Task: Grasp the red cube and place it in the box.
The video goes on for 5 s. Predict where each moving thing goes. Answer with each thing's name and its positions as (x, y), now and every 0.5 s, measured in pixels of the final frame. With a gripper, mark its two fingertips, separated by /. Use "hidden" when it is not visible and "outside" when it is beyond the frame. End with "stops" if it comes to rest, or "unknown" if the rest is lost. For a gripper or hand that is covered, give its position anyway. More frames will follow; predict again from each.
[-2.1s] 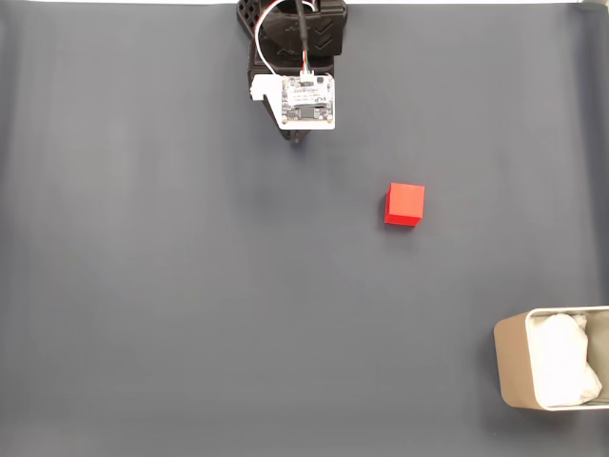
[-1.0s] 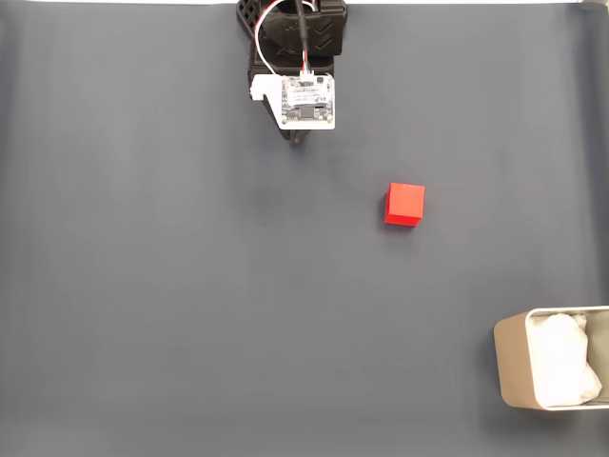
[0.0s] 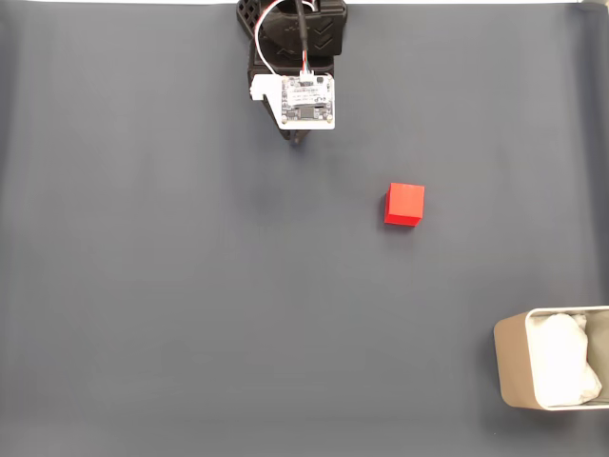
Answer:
black robot gripper: (287, 139)/(297, 143) (287, 139)/(297, 143) (288, 153)/(298, 156) (288, 168)/(297, 171) (297, 178)/(308, 180) (313, 183)/(325, 184) (358, 158)/(375, 157) (376, 151)/(413, 138) (379, 159)/(445, 125) (382, 174)/(449, 141) (382, 185)/(448, 152)

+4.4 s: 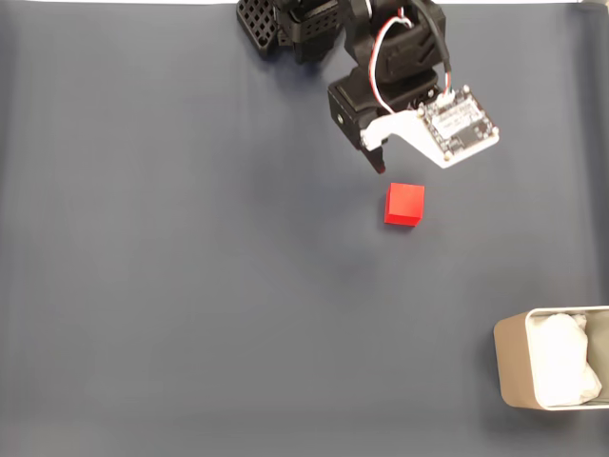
red cube: (404, 204) (404, 204) (404, 204) (404, 204) (404, 204) (409, 204) (414, 205) (421, 204) (428, 202) stops
black robot gripper: (382, 172)/(449, 139) (382, 183)/(448, 150) (382, 193)/(448, 160) (380, 201)/(445, 169) (377, 208)/(442, 177) (384, 211)/(447, 180) (393, 214)/(455, 182) (404, 216)/(463, 181) (414, 216)/(470, 179) (417, 215)/(468, 180) (414, 212)/(461, 181)

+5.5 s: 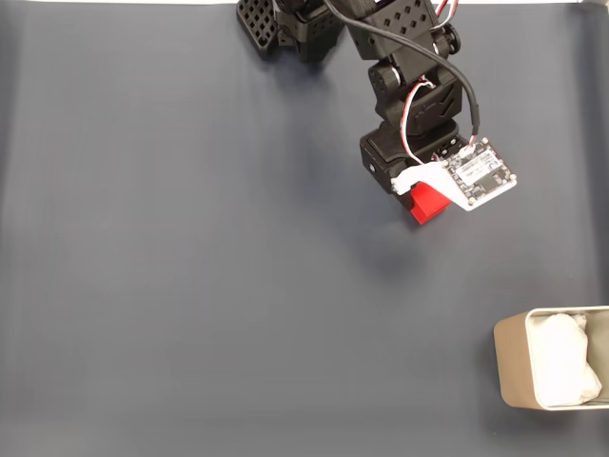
red cube: (428, 202) (430, 201) (429, 200) (436, 198) (456, 206) (496, 227) (530, 255) (553, 280) (566, 303) (579, 326) (588, 341)
black robot gripper: (410, 209)/(451, 183) (414, 211)/(447, 189) (415, 211)/(447, 189) (421, 211)/(455, 189) (441, 220)/(480, 200) (481, 242)/(525, 219) (514, 271)/(561, 245) (537, 297)/(582, 269) (551, 320)/(593, 291) (566, 343)/(603, 313) (575, 359)/(607, 328)

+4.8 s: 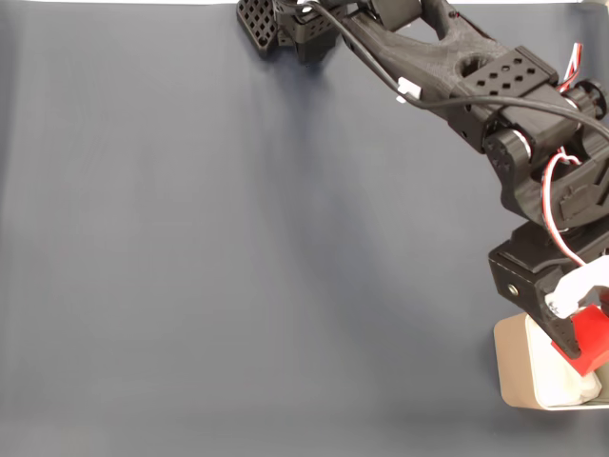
red cube: (587, 340) (588, 344) (598, 343) (605, 342) (598, 344) (562, 357) (547, 362) stops
black robot gripper: (575, 357)/(607, 327) (575, 362)/(607, 331) (586, 361)/(607, 329) (596, 360)/(607, 328) (596, 361)/(607, 327) (599, 365)/(607, 327) (598, 370)/(607, 337) (540, 387)/(556, 379) (395, 338)/(412, 336) (321, 285)/(336, 284) (307, 240)/(320, 241)

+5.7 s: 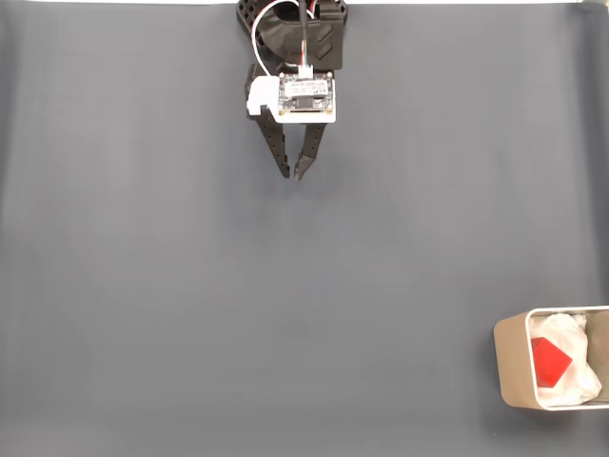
black robot gripper: (287, 177)/(297, 180) (286, 153)/(296, 156) (285, 138)/(294, 142) stops

